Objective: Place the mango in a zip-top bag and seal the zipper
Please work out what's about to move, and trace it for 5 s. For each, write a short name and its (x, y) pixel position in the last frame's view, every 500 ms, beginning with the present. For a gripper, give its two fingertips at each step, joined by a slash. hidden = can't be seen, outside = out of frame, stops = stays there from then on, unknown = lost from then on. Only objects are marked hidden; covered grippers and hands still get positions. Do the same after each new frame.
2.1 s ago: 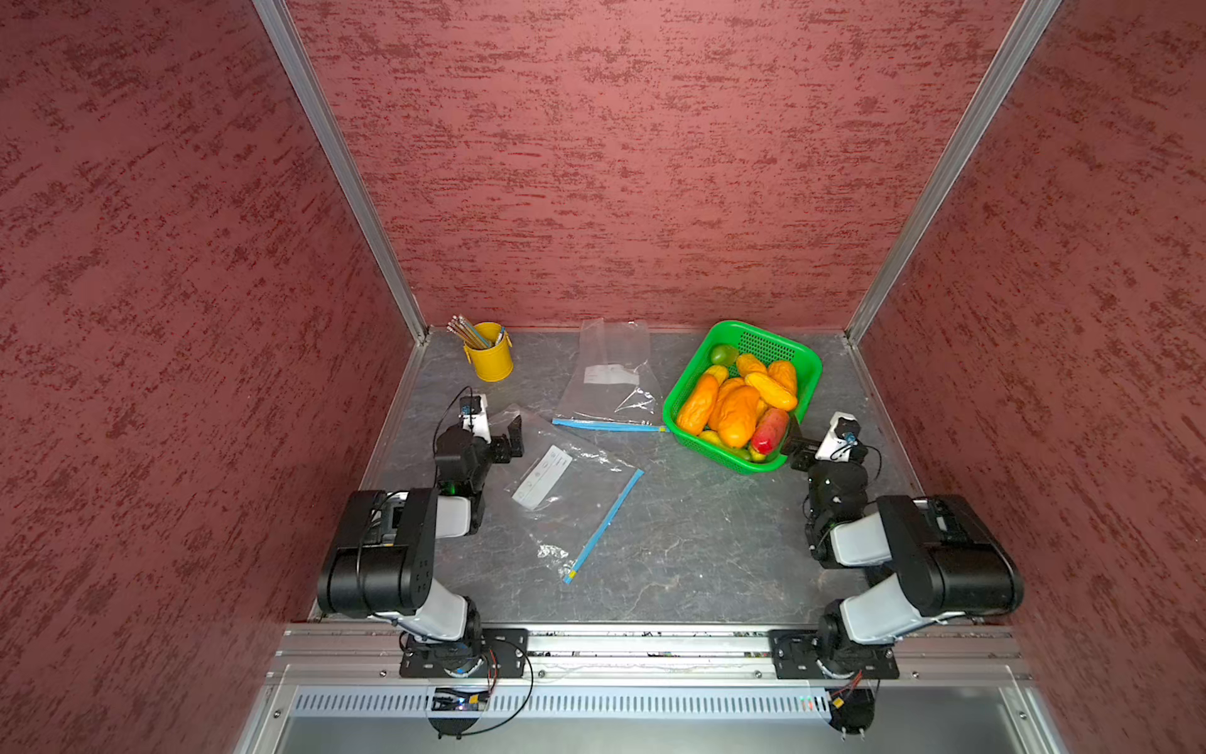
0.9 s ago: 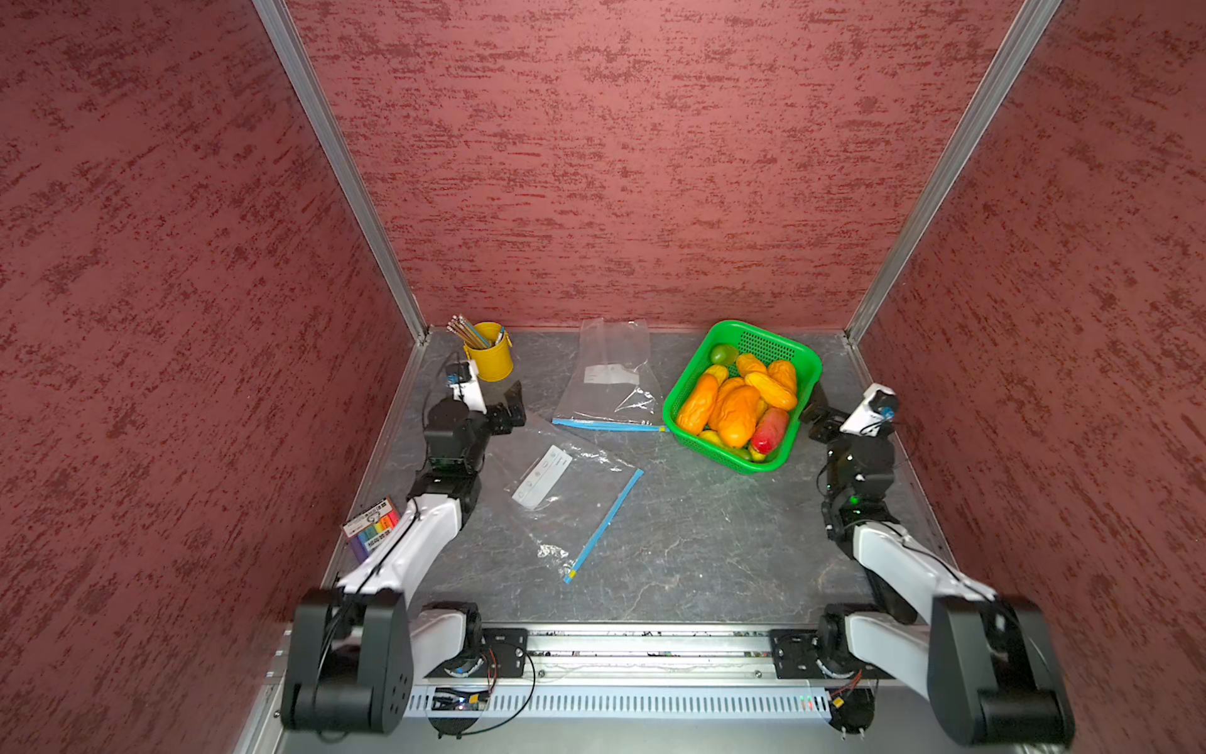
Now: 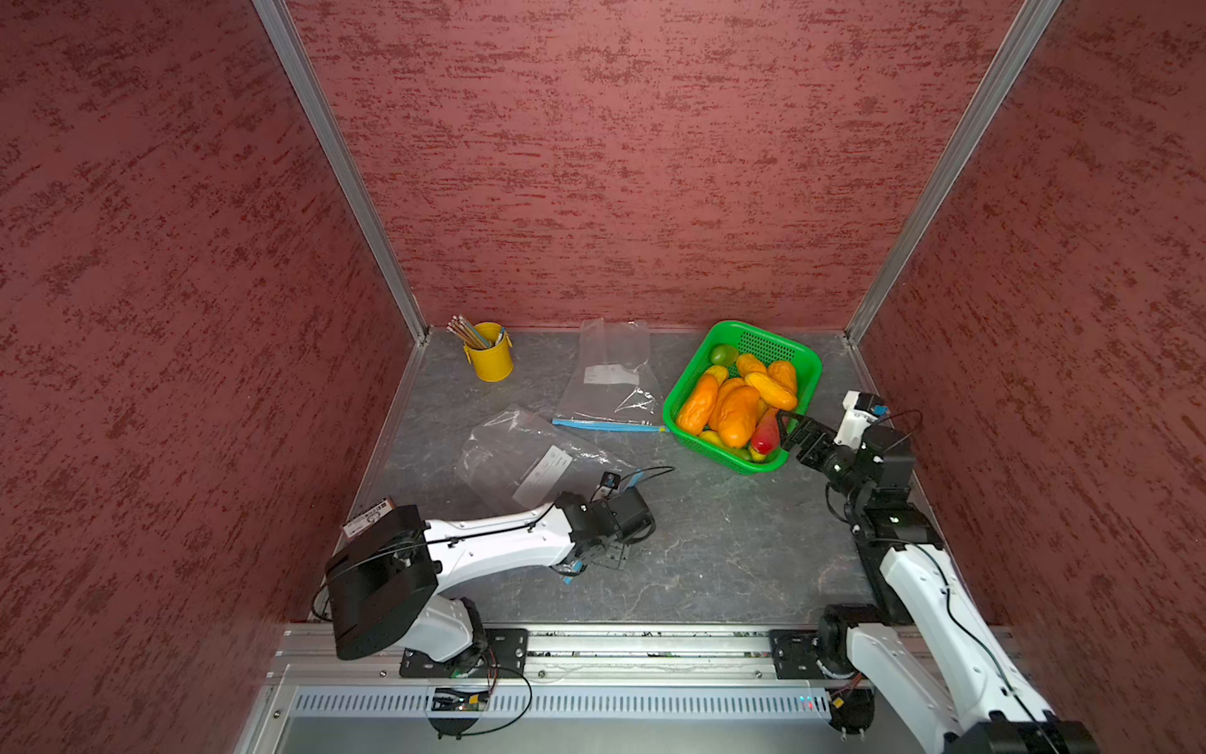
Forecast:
clear zip bag with yellow slider: (548, 488) (548, 488) (544, 483) (539, 476) (537, 468) (544, 456) (552, 456) (551, 457) (548, 458) (558, 458) (567, 458)
large orange mango: (739, 417) (739, 417) (739, 417) (739, 417) (738, 417) (735, 417) (718, 411) (643, 435) (632, 457) (637, 445) (643, 433)
robot's left gripper: (578, 536)/(617, 548) (579, 532)/(606, 533) (598, 524)/(606, 524) (598, 506)/(599, 506) (603, 466)/(603, 466) (600, 451)/(600, 451) (608, 453)/(608, 453) (608, 456)/(608, 456) (600, 454)/(600, 454) (614, 465)/(614, 465) (613, 473)/(613, 473)
robot's right gripper: (778, 414)/(813, 430) (776, 418)/(810, 435) (775, 418)/(807, 435) (733, 410)/(769, 426) (722, 401)/(761, 415) (714, 412)/(746, 421) (722, 385)/(744, 390) (618, 456)/(630, 447) (615, 475)/(630, 468) (609, 466)/(625, 460) (613, 430)/(628, 432)

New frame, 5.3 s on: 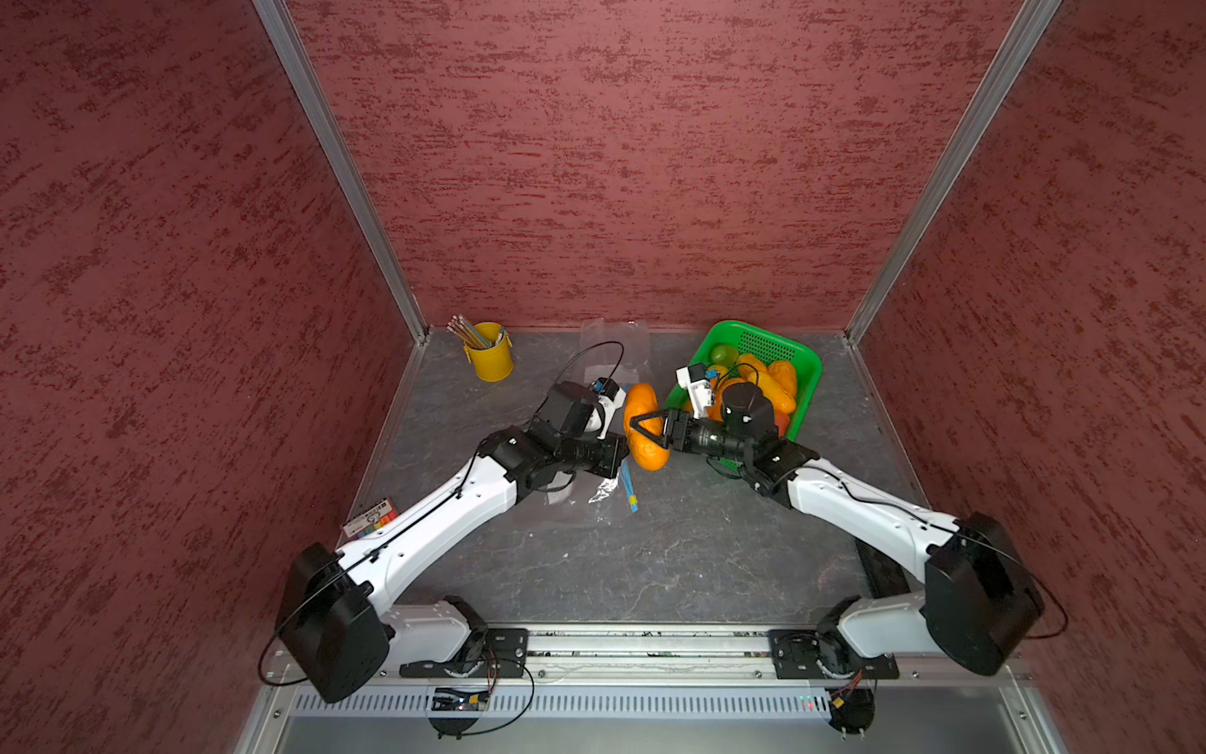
clear zip bag with yellow slider: (573, 458) (550, 462) (552, 547) (552, 516) (567, 475) (582, 454) (608, 435) stops
large orange mango: (646, 426) (624, 452) (614, 449) (626, 454) (633, 468) (670, 434) (730, 408) stops
robot's left gripper: (630, 451)/(630, 451) (611, 480)/(611, 480) (615, 486)/(615, 486) (615, 456)/(615, 456) (628, 442)/(628, 442) (631, 441)/(631, 441) (657, 456)/(657, 456) (657, 447)/(657, 447) stops
robot's right gripper: (631, 425)/(644, 427) (609, 448)/(623, 452) (601, 443)/(612, 449) (611, 449)/(624, 453) (611, 469)/(624, 471) (644, 439)/(659, 441) (716, 394)/(736, 404) (719, 392)/(753, 408) (670, 412)/(675, 417) (662, 409)/(665, 415) (652, 407)/(654, 410)

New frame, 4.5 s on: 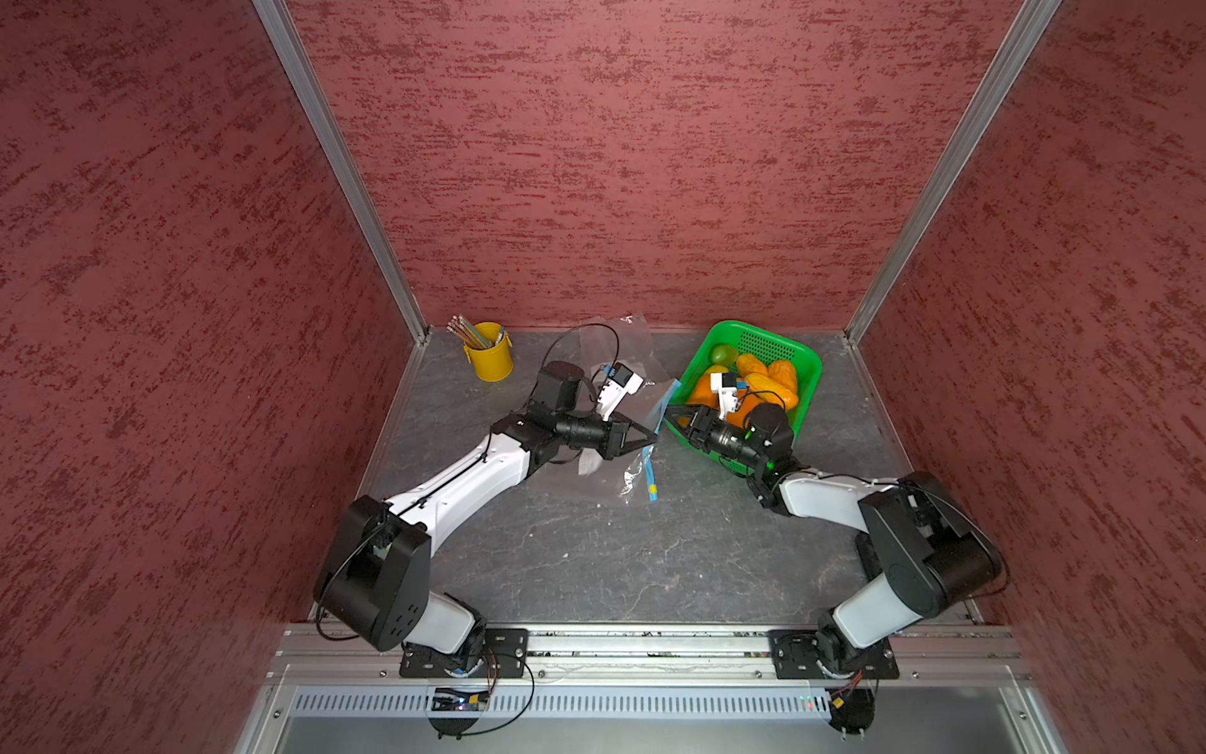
large orange mango: (735, 413) (735, 413) (735, 413) (735, 413) (735, 413) (735, 413) (737, 409) (735, 392) (708, 412) (682, 432) (663, 424)
robot's left gripper: (656, 439)/(656, 439) (654, 441)/(654, 441) (629, 435)/(629, 435) (622, 433)/(622, 433) (652, 435)/(652, 435) (651, 435)/(651, 435) (658, 434)/(658, 434) (659, 427)/(659, 427) (657, 427)/(657, 427) (647, 426)/(647, 426) (668, 439)/(668, 439)
robot's right gripper: (661, 408)/(664, 414) (652, 407)/(654, 410) (665, 424)/(666, 424) (687, 469)/(689, 470) (680, 417)/(710, 424) (704, 422)/(741, 438) (721, 435)/(743, 443) (717, 415)/(733, 417) (675, 460)/(686, 458) (671, 469)/(682, 468) (657, 448)/(669, 451)

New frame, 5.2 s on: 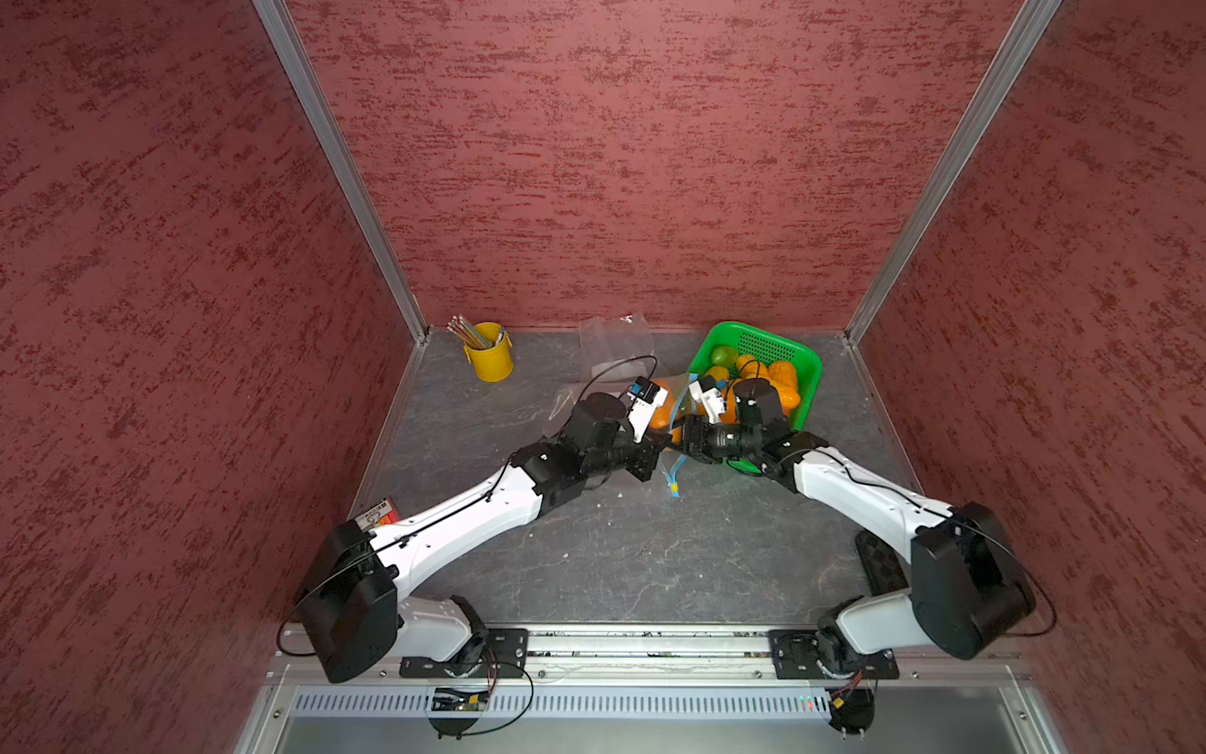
large orange mango: (658, 417) (575, 458) (570, 460) (569, 460) (568, 459) (568, 457) (565, 457) (554, 460) (551, 464) (556, 469) (563, 475)
long orange mango: (703, 405) (703, 407) (701, 407) (701, 407) (686, 395) (667, 381) (640, 399) (605, 425) (594, 436) (601, 442) (606, 447)
robot's left gripper: (672, 440)/(672, 440) (637, 404)/(637, 404) (633, 422)/(633, 422) (633, 422)/(633, 422) (630, 413)/(630, 413) (627, 410)/(627, 410) (623, 406)/(623, 406) (607, 395)/(607, 395) (616, 408)/(616, 408) (604, 402)/(604, 402) (601, 401)/(601, 401)
robot's right gripper: (652, 437)/(665, 444) (665, 394)/(691, 399) (699, 394)/(735, 408) (696, 396)/(712, 404) (726, 353)/(738, 356) (672, 373)/(682, 373) (654, 383)/(666, 386) (680, 355)/(710, 363) (731, 419)/(762, 432) (746, 403)/(777, 417) (757, 423)/(793, 437)

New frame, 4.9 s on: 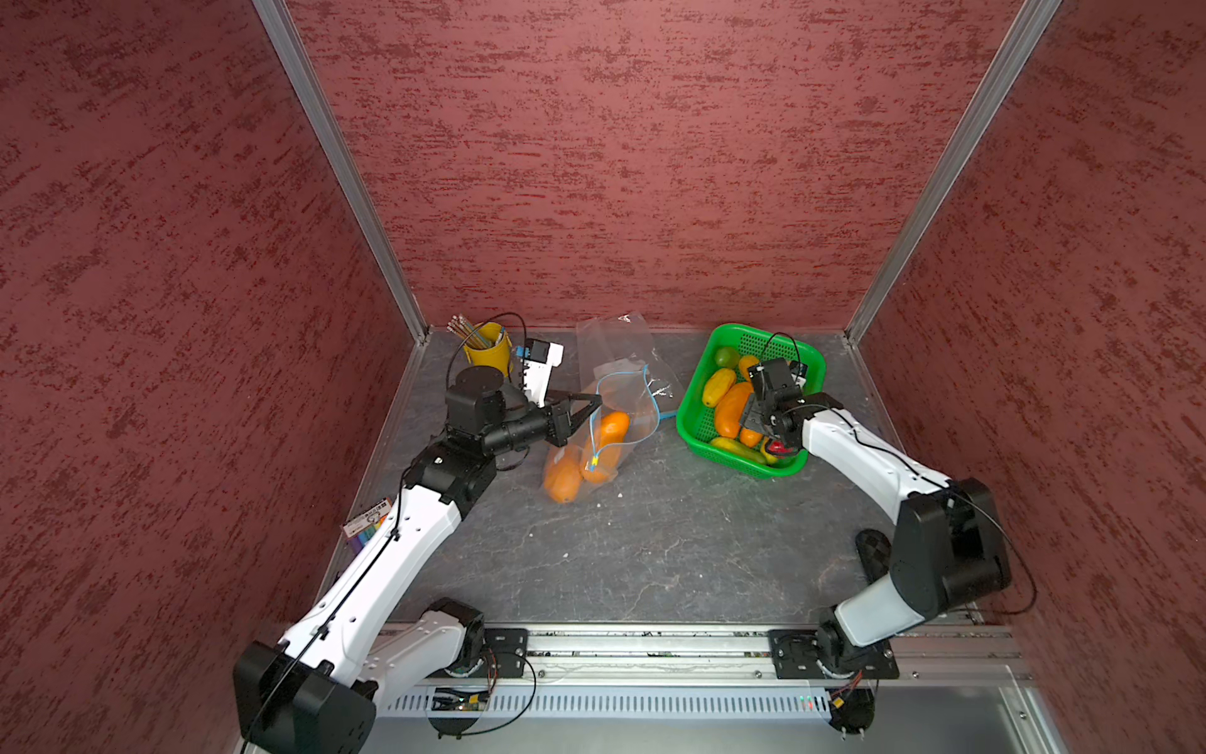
red and yellow mango: (778, 435) (776, 435) (784, 403) (631, 371) (603, 451) (592, 465) (586, 473) stops
golden yellow mango: hidden hidden hidden (763, 390) (763, 390) (763, 393) (763, 394) (728, 388) (639, 372) (600, 413) (603, 437)
robot's left gripper: (601, 400)/(601, 400) (596, 398)/(596, 398) (597, 398)/(597, 398) (598, 398)/(598, 398) (591, 396)/(591, 396) (585, 392)/(585, 392) (584, 392)/(584, 392) (584, 392)/(584, 392) (582, 391)/(582, 391) (578, 389)/(578, 389) (572, 387)/(572, 387)
robot's right gripper: (754, 415)/(790, 429) (762, 431)/(791, 442) (747, 387)/(763, 395) (620, 379)/(633, 375) (650, 365)/(686, 358) (742, 374)/(789, 381) (758, 400)/(798, 396) (767, 374)/(788, 374) (627, 377)/(642, 370) (589, 386)/(624, 375) (733, 373)/(764, 391)

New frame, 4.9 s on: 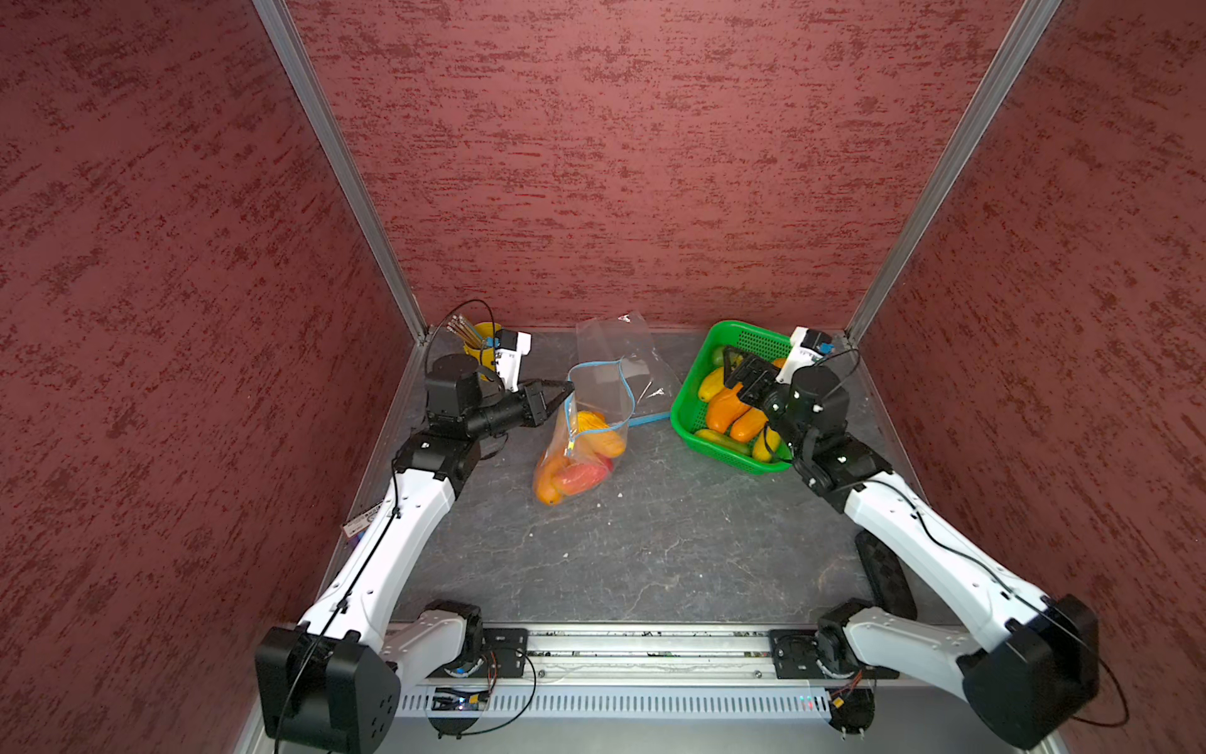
yellow-orange mango: (748, 424) (747, 424) (748, 411) (699, 376) (609, 380) (591, 419) (586, 426) (585, 426) (588, 424) (597, 419) (610, 422)
small bright yellow mango: (767, 443) (768, 443) (769, 442) (770, 440) (773, 437) (770, 440) (769, 441) (768, 441) (740, 419) (671, 365) (612, 409)
robot's left gripper: (572, 387)/(572, 387) (570, 385)/(570, 385) (568, 385)/(568, 385) (567, 385)/(567, 385) (567, 385)/(567, 385) (567, 384)/(567, 384) (566, 384)/(566, 384) (565, 384)/(565, 384) (562, 382)/(562, 382) (585, 381)/(585, 381) (595, 375)/(595, 375)
robot's right gripper: (722, 353)/(755, 370) (744, 415)/(769, 430) (737, 420)/(755, 431) (722, 338)/(734, 346) (594, 371)/(614, 369) (635, 357)/(671, 354) (746, 412)/(780, 424) (753, 437)/(782, 448) (756, 428)/(773, 435) (675, 362)/(688, 361) (597, 393)/(624, 376)

